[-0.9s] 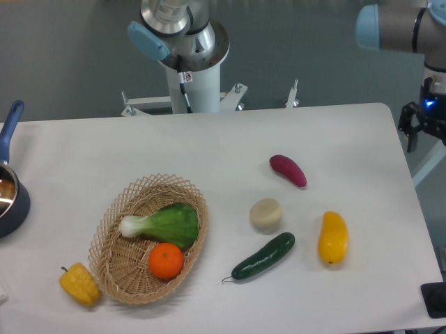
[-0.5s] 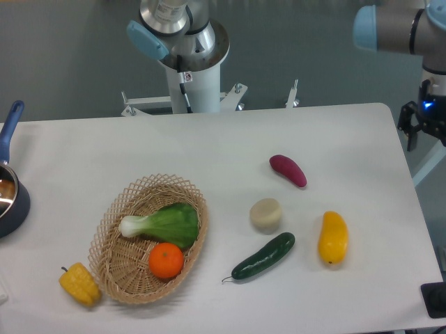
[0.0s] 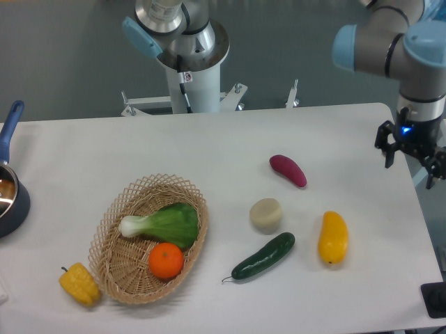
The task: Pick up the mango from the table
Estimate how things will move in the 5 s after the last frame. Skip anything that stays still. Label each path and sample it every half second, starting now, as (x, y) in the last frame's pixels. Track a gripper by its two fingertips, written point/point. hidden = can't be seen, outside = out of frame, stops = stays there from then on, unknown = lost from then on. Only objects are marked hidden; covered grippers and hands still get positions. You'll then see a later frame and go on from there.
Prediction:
yellow mango: (333, 237) (333, 237) (333, 237) (333, 237) (333, 237) (333, 237) (334, 237) (336, 237) (334, 239) (314, 228) (304, 225)
gripper: (431, 185)/(391, 166) (402, 208)/(362, 191) (380, 219)/(340, 207) (363, 244)/(324, 232) (355, 245)/(316, 234) (353, 247)/(315, 235) (352, 249)/(314, 237) (342, 249)/(324, 242) (343, 248)/(327, 243) (316, 236)/(296, 231) (313, 233)/(292, 228)

